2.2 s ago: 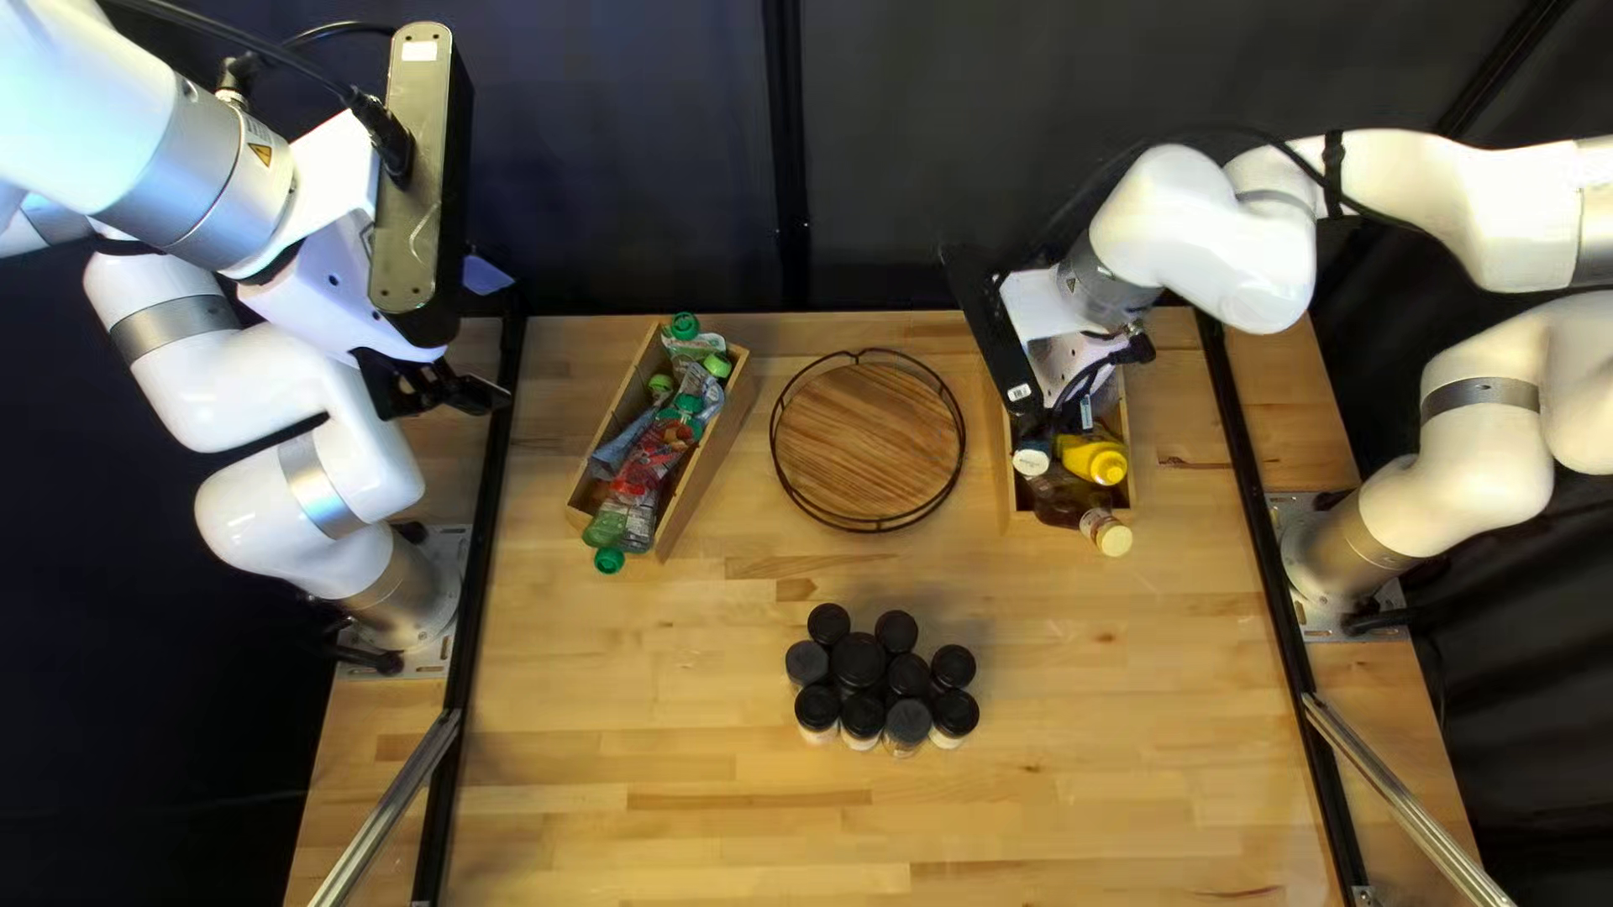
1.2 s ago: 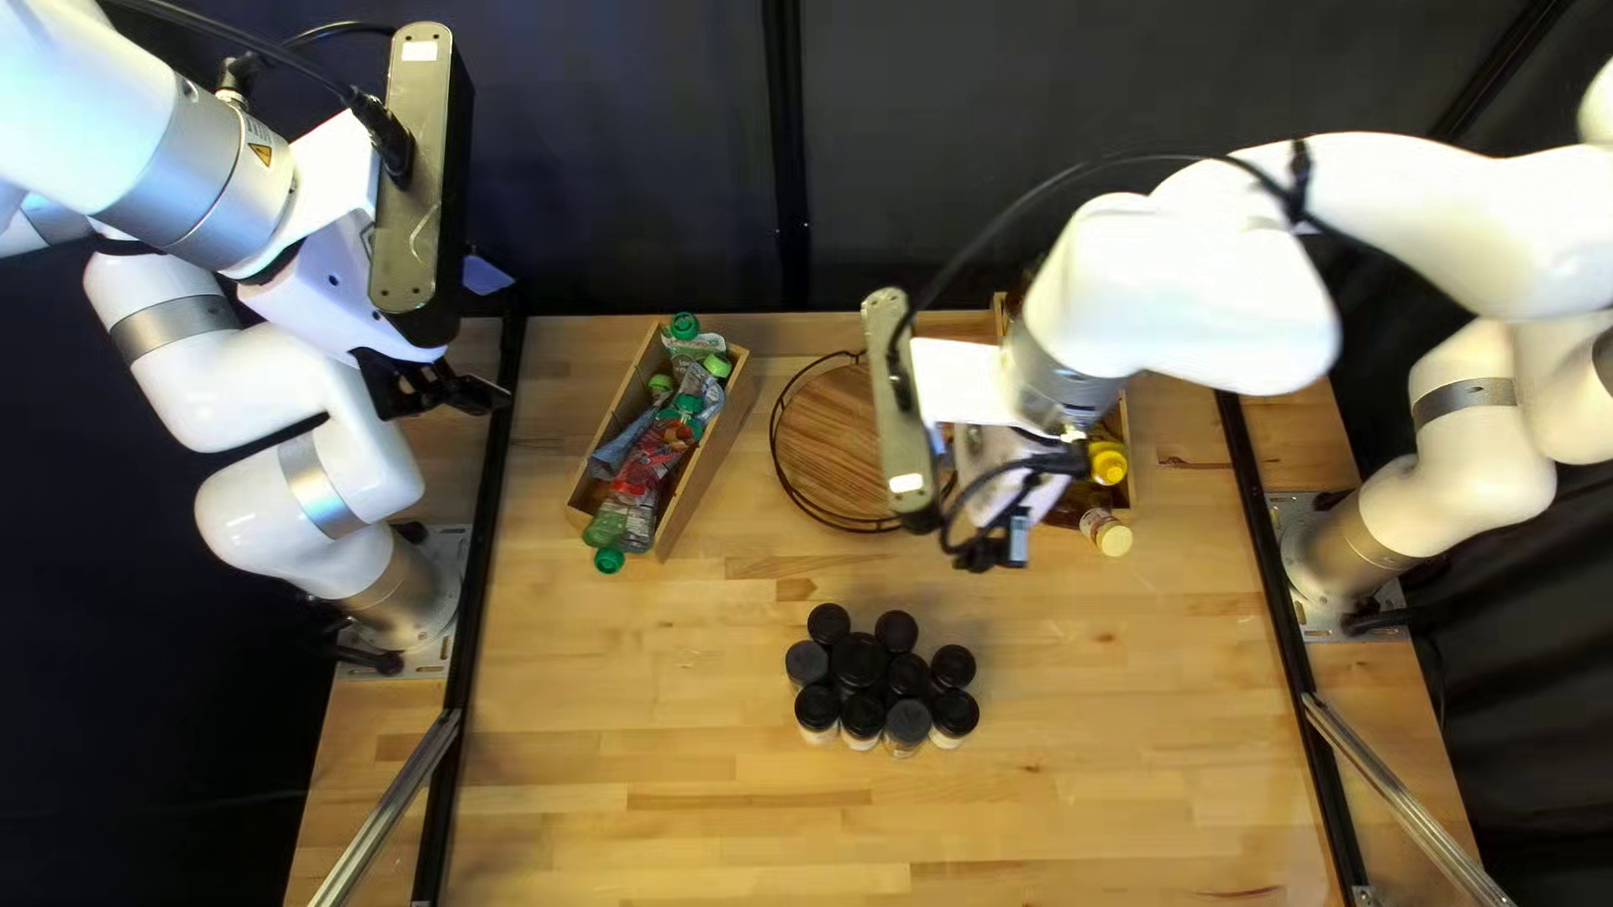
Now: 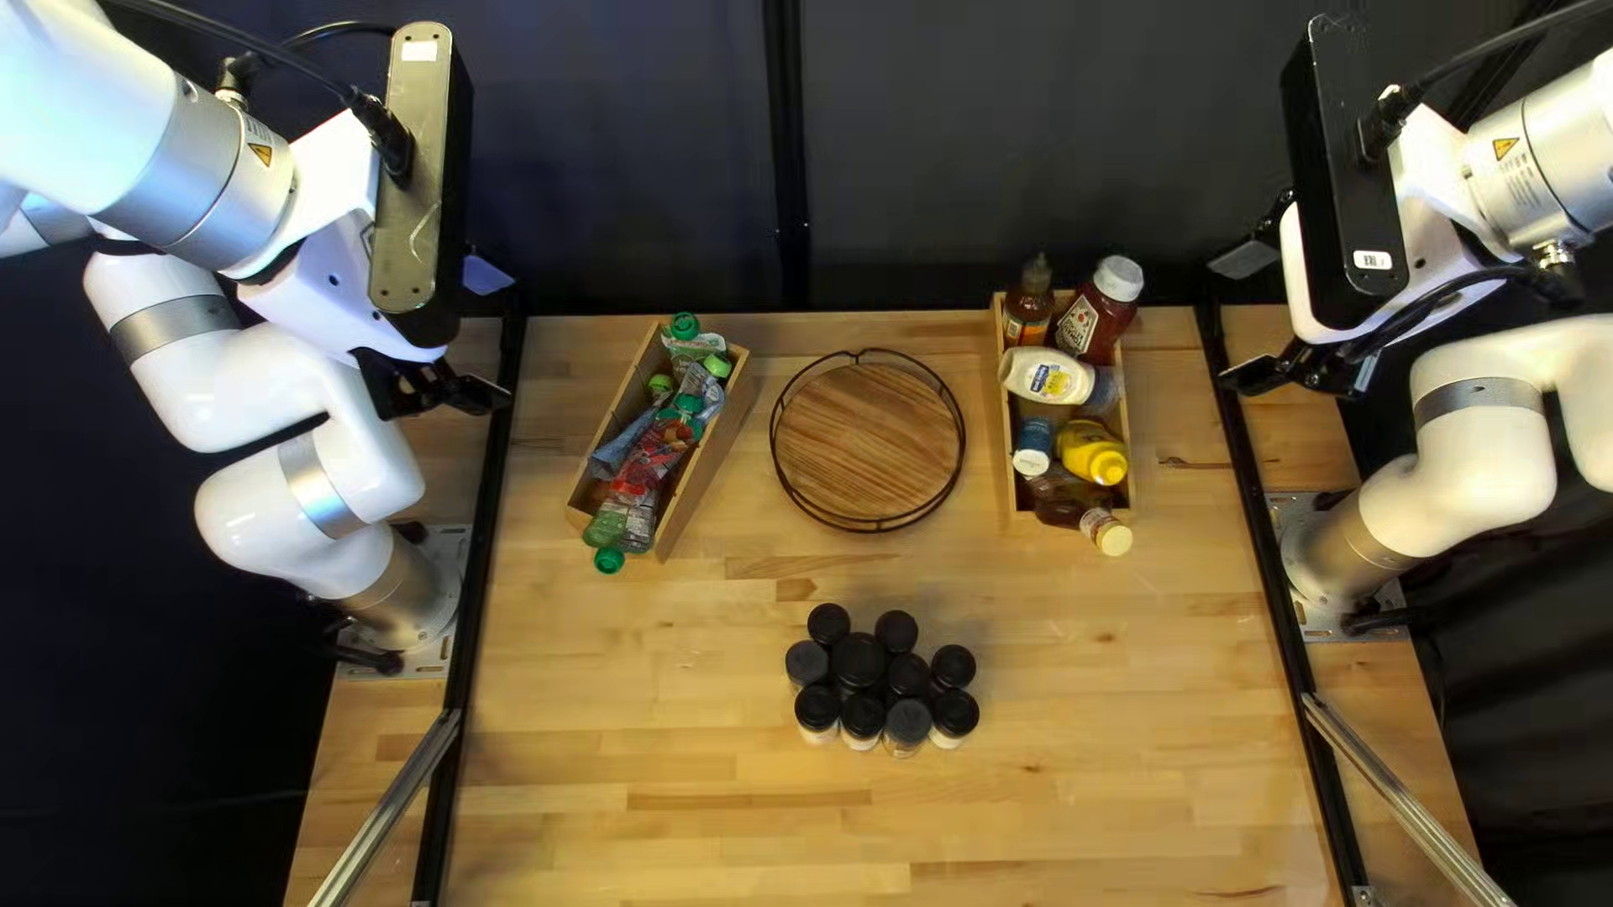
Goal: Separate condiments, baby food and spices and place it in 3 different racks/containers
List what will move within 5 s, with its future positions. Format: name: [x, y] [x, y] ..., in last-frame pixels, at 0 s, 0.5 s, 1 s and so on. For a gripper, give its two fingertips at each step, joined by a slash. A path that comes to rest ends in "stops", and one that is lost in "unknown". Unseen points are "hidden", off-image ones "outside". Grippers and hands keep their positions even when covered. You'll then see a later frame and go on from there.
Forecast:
large black-lidded spice jar: [859, 670] [859, 670] [859, 670] [859, 670] [859, 670] [859, 670] hidden hidden hidden hidden [872, 492]
robot's left gripper: [489, 280]/[486, 395] [489, 280]/[486, 395] [529, 346]/[567, 465] [628, 434]/[675, 541] [743, 565]/[741, 673] [826, 599]/[815, 696] [855, 599]/[848, 691] [863, 616]/[854, 696] [859, 649]/[858, 658] [861, 600]/[860, 605] [876, 465]/[875, 469]

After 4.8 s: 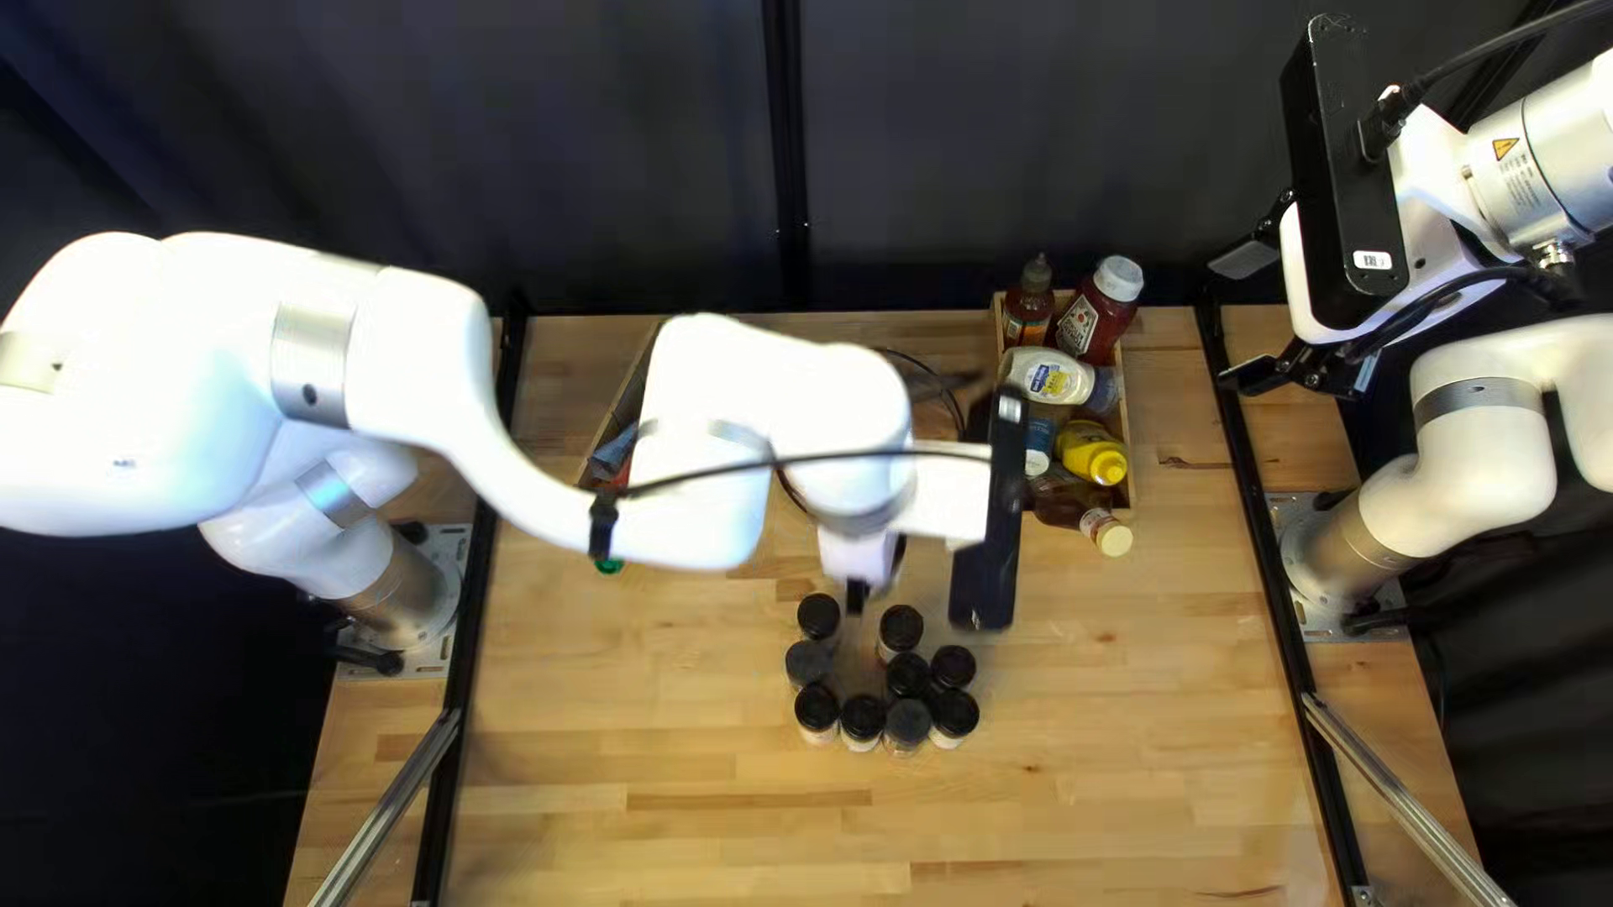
large black-lidded spice jar: [867, 557] [872, 438] [862, 395] [864, 408] stops
black-lidded brown spice jar: [819, 625] [819, 625] [819, 625] [819, 625] [819, 625] [819, 625] [819, 625] [819, 625] hidden hidden [819, 522]
robot's left gripper: [872, 532]/[871, 535] [872, 409]/[872, 409] [859, 372]/[859, 372] [862, 388]/[862, 388] [855, 354]/[867, 424] [845, 405]/[846, 486] [843, 522]/[796, 598] [838, 553]/[778, 615] [845, 576]/[784, 634] [815, 610]/[815, 610] [812, 513]/[812, 513]

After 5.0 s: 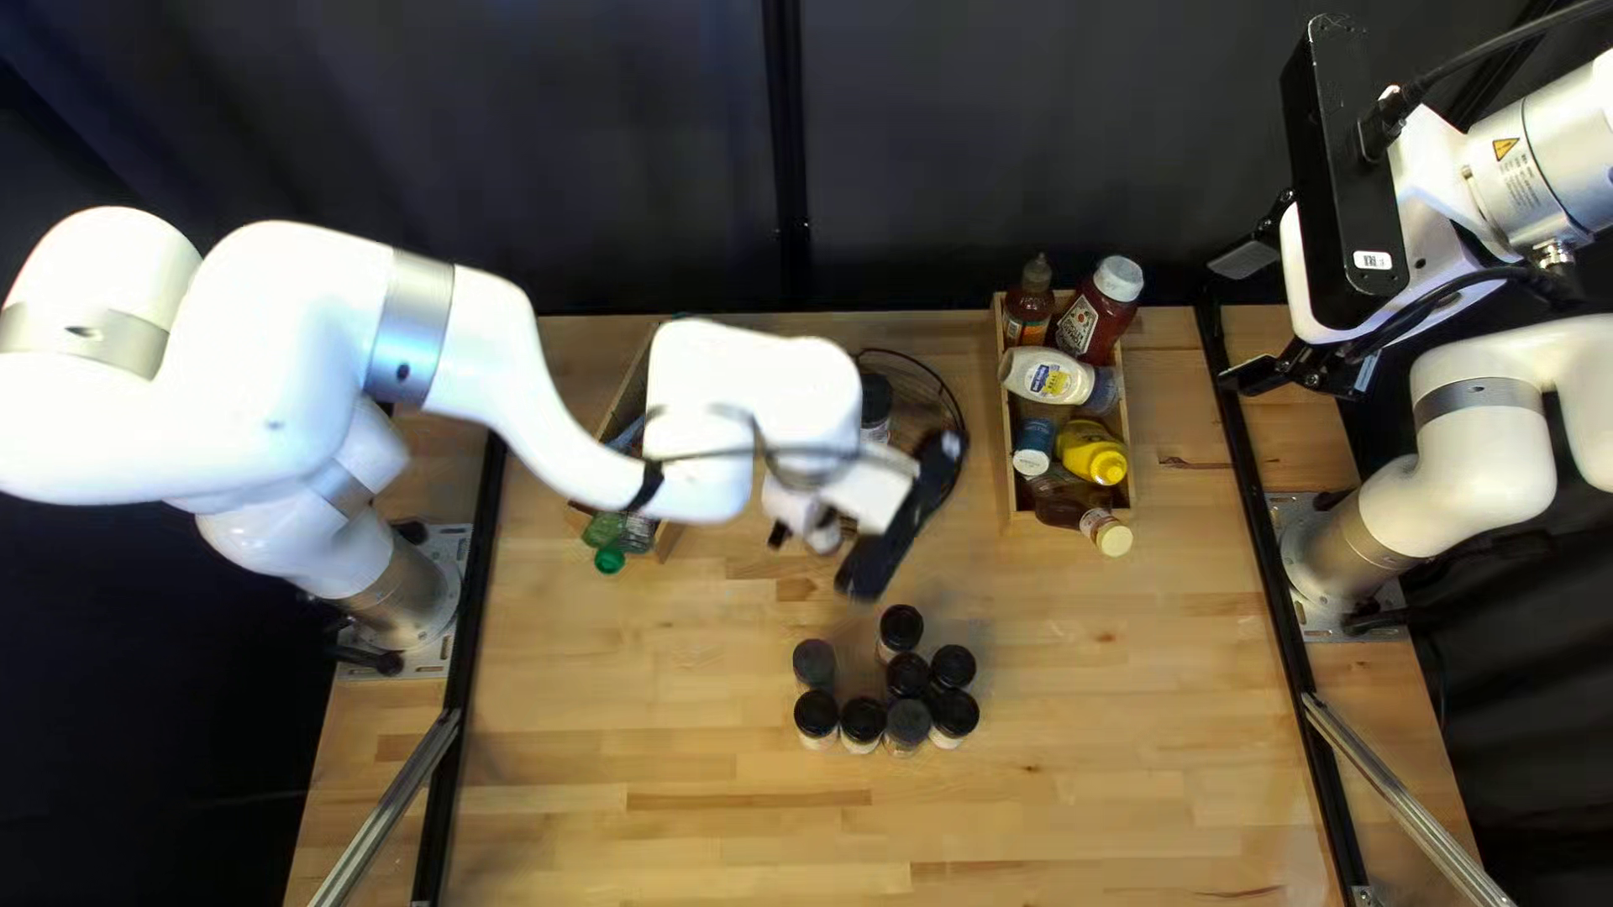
black-lidded brown spice jar: [819, 522] [814, 435] [811, 433] [813, 439] [814, 441] [814, 441] [814, 441] [814, 441] [814, 441] hidden [814, 441]
gray-lidded spice jar: [814, 668] [814, 668] [814, 668] [814, 668] hidden hidden hidden hidden [817, 600] [846, 506] [851, 465]
robot's left gripper: [812, 499]/[812, 499] [801, 418]/[801, 418] [798, 418]/[798, 418] [805, 381]/[804, 456] [811, 457]/[795, 541] [829, 576]/[774, 650] [832, 617]/[766, 677] [807, 655]/[807, 655] [807, 596]/[807, 596] [840, 479]/[840, 479] [836, 441]/[836, 441]

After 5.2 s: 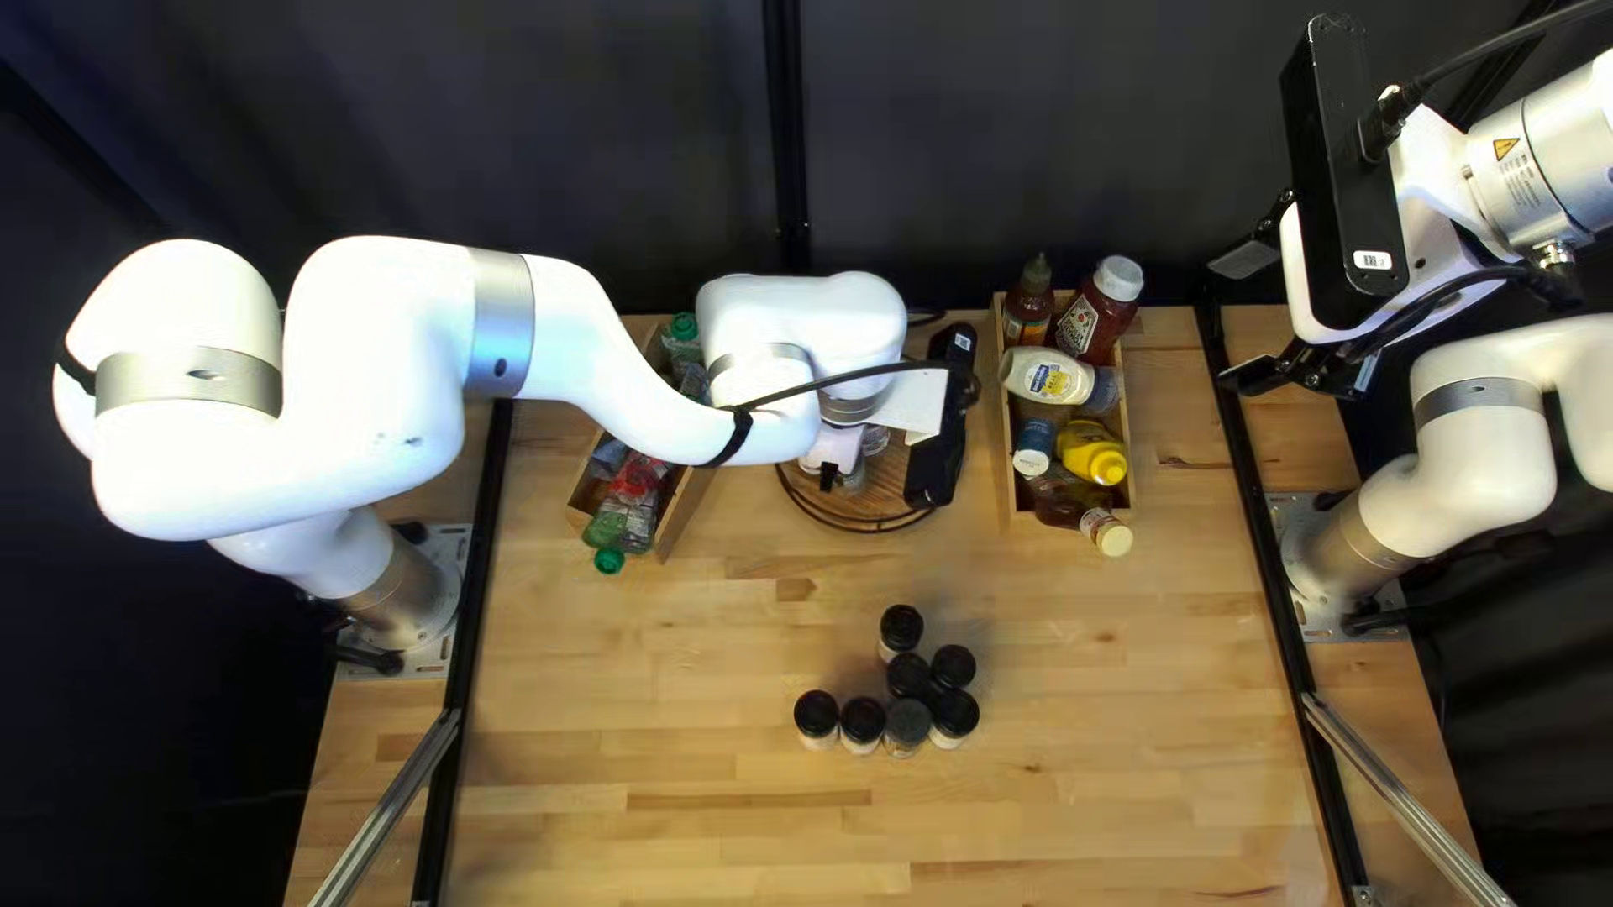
black-lidded pale spice jar: [817, 721] [817, 721] [817, 721] [817, 721] [817, 721] hidden hidden hidden [804, 403] [812, 391] [820, 378]
robot's left gripper: [832, 444]/[832, 444] [839, 422]/[830, 478] [847, 424]/[833, 502] [811, 541]/[785, 625] [777, 641]/[774, 733] [821, 718]/[822, 723] [804, 693]/[804, 696] [793, 515]/[796, 525] [796, 365]/[801, 379] [802, 338]/[808, 351] [815, 356]/[820, 366]

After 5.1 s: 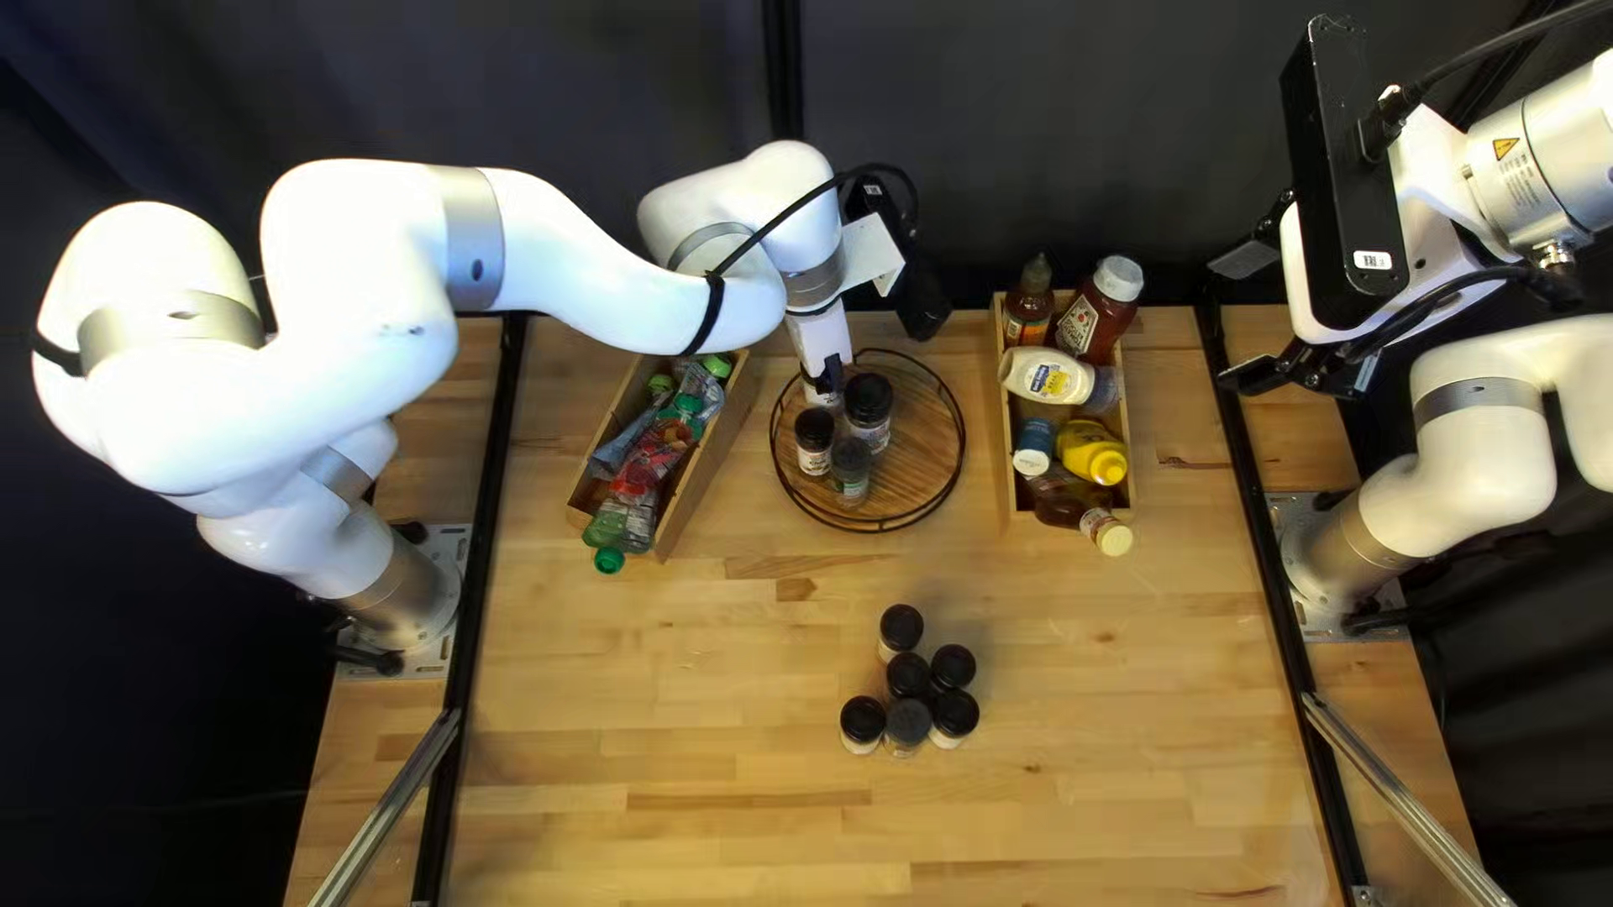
robot's left gripper: [817, 356]/[821, 366] [814, 362]/[821, 375] [803, 344]/[831, 399] [807, 352]/[836, 418] [817, 396]/[839, 473] [812, 551]/[826, 644] [815, 664]/[828, 761] [841, 682]/[853, 775] [862, 725]/[863, 733] [853, 691]/[855, 710] [861, 532]/[865, 555]

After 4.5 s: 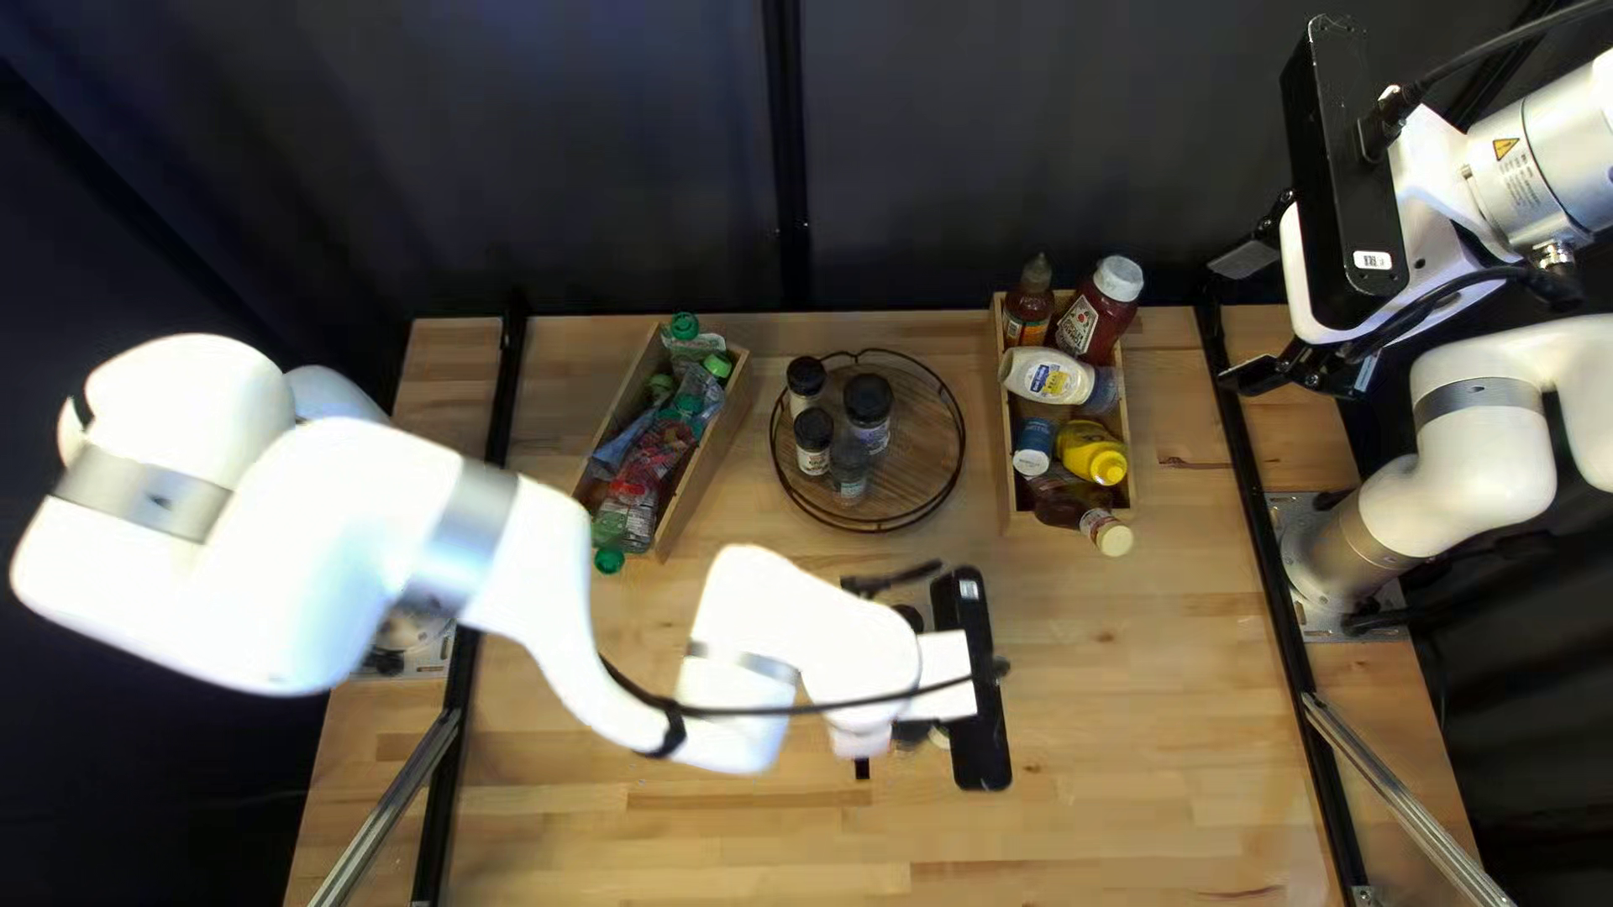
robot's left gripper: [852, 690]/[855, 709] [861, 531]/[865, 554] [909, 416]/[919, 453] [896, 429]/[900, 442] [895, 437]/[900, 452] [890, 422]/[904, 472] [889, 408]/[909, 486] [885, 485]/[877, 573] [884, 541]/[830, 612] [901, 570]/[837, 626] [890, 630]/[890, 630]

